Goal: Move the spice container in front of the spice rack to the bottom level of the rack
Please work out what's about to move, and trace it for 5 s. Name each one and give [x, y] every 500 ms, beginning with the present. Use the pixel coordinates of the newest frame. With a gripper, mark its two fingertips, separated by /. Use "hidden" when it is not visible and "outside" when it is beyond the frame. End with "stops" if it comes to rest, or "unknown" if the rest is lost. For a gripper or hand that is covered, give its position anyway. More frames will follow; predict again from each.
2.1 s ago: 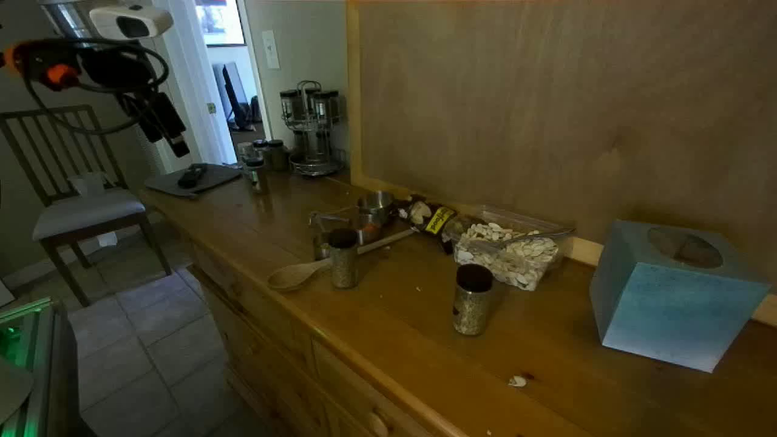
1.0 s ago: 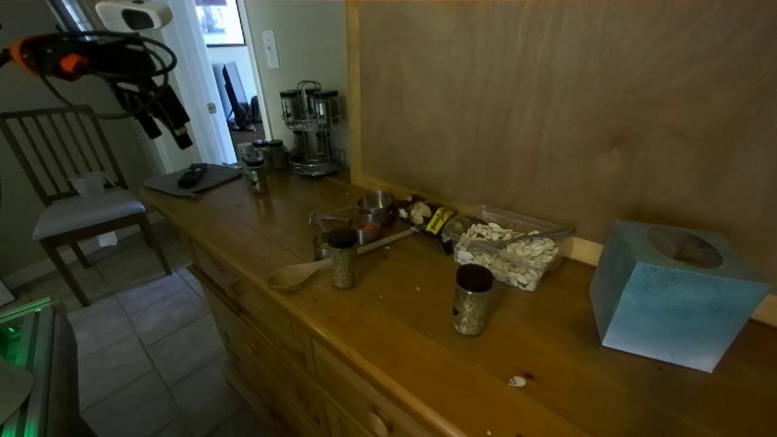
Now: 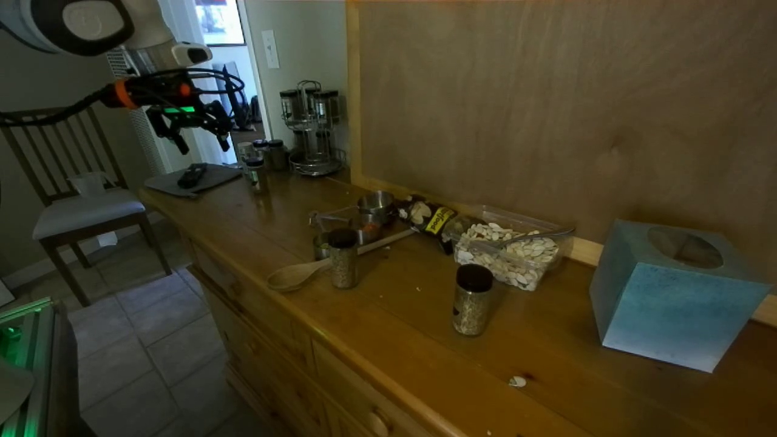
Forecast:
spice jar with black lid: [257, 177] [257, 177] [257, 177] [257, 177] [257, 177] [257, 177] [257, 177] [257, 177] [257, 177] [257, 177] [257, 159]
gripper: [226, 150]/[189, 153] [228, 149]/[191, 152] [229, 145]/[192, 150] [237, 149]/[201, 154] [243, 150]/[207, 154] [253, 153]/[217, 156] [259, 173]/[224, 173] [266, 174]/[233, 175] [269, 172]/[241, 173] [264, 175]/[247, 175] [268, 160]/[251, 162]

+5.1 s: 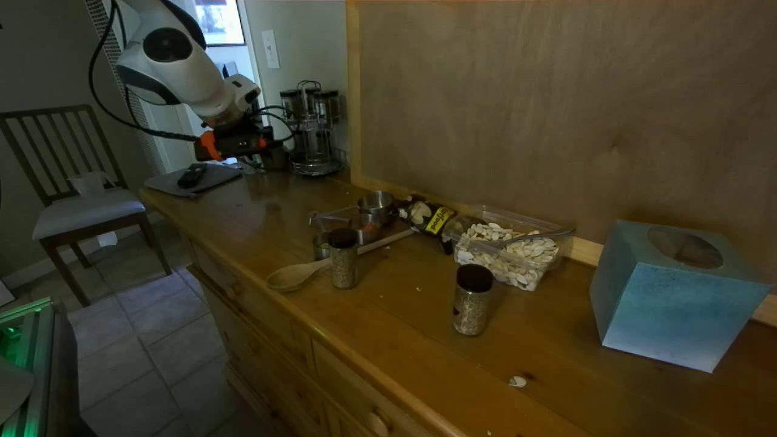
spice jar with black lid: [257, 157] [264, 135] [266, 136] hidden hidden hidden hidden hidden hidden hidden hidden
gripper: [269, 155]/[252, 158] [273, 134]/[257, 138] [274, 135]/[258, 139] [285, 134]/[269, 137] [295, 147]/[279, 149] [304, 141]/[288, 144] [306, 143]/[290, 146] [306, 146]/[291, 149] stops

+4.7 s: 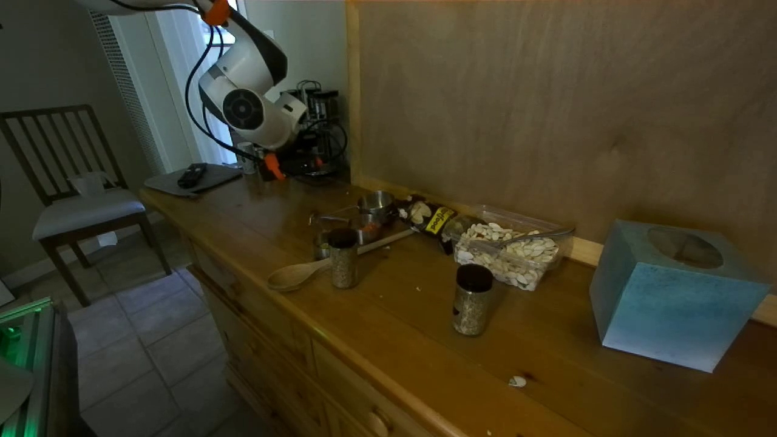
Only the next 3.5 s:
gripper: [307, 149]/[293, 152] [308, 151]/[293, 154] [308, 151]/[293, 153] [311, 155]/[295, 157] [317, 155]/[288, 158] [317, 149]/[287, 153] [309, 156]/[277, 158] [288, 169]/[254, 168]

